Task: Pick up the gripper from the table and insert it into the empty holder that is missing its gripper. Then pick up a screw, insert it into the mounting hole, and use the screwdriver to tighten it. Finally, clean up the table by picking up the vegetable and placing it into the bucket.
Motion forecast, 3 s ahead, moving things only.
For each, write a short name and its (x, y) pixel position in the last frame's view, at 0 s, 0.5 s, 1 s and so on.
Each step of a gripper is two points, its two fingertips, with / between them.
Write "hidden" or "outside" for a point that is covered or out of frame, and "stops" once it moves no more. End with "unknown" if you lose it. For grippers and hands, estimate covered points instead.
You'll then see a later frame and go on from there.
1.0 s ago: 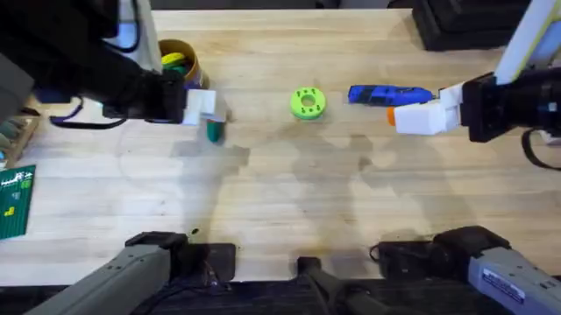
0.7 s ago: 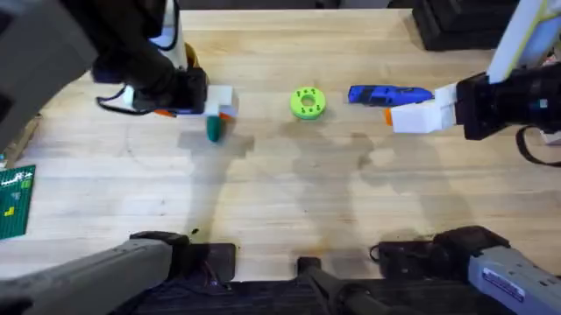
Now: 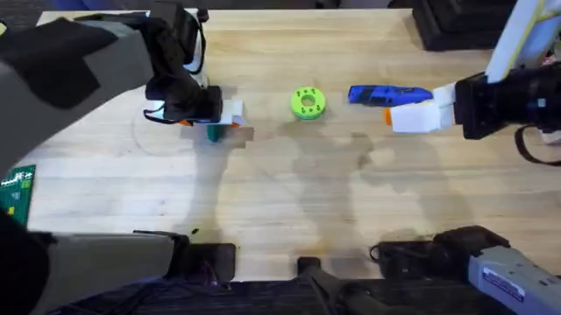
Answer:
green toy cucumber: (214, 124) (214, 124) (214, 124) (213, 117) (211, 106) (160, 47) (165, 50)
left gripper: (190, 124)/(233, 125) (194, 126)/(231, 128) (200, 127)/(228, 130) (202, 121)/(224, 123) (201, 109)/(223, 112) (149, 48)/(173, 50) (154, 53)/(177, 54)

